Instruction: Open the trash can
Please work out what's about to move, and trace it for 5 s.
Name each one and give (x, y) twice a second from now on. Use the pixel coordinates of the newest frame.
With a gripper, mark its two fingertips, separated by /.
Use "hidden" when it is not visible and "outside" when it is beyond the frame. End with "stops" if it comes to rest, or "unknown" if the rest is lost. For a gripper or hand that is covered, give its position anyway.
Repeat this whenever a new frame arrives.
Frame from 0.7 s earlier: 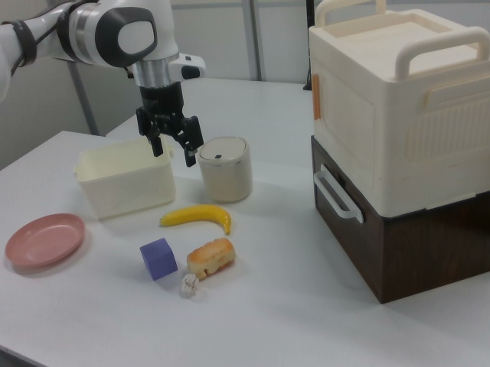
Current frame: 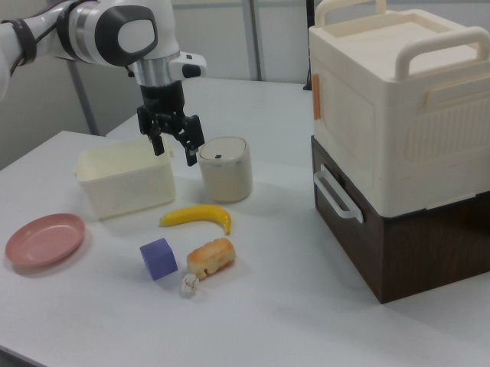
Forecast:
small cream trash can: (225, 169) (225, 169) (225, 169) (225, 169) (225, 169) (226, 169) (226, 168) (226, 164) (225, 159) stops
gripper: (192, 162)/(162, 153) (192, 163)/(162, 153) (189, 162)/(173, 157) (203, 145)/(203, 145) (219, 137)/(218, 137) (221, 143)/(221, 143) (225, 155)/(225, 155) (225, 153)/(225, 153) (203, 154)/(196, 152) (194, 155)/(166, 146) (194, 153)/(165, 145)

